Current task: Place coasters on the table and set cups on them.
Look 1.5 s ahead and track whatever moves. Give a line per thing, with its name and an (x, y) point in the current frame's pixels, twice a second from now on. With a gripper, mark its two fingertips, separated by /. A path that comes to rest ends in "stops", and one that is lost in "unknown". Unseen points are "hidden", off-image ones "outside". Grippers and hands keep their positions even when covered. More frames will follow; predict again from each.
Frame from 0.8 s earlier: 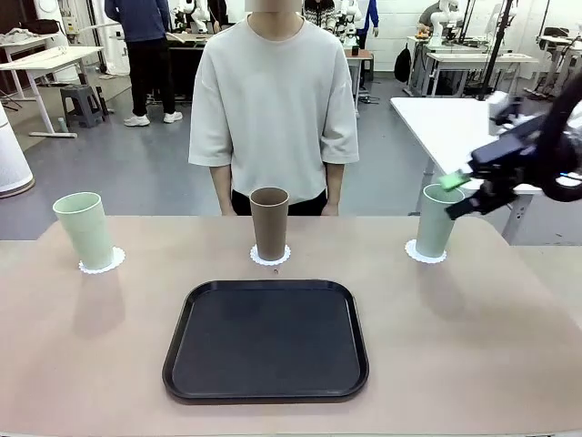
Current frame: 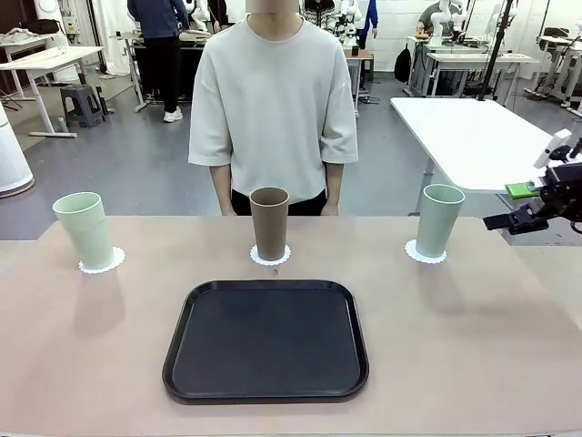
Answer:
robot's right gripper: (487, 225)/(507, 193) (499, 229)/(518, 191) stops

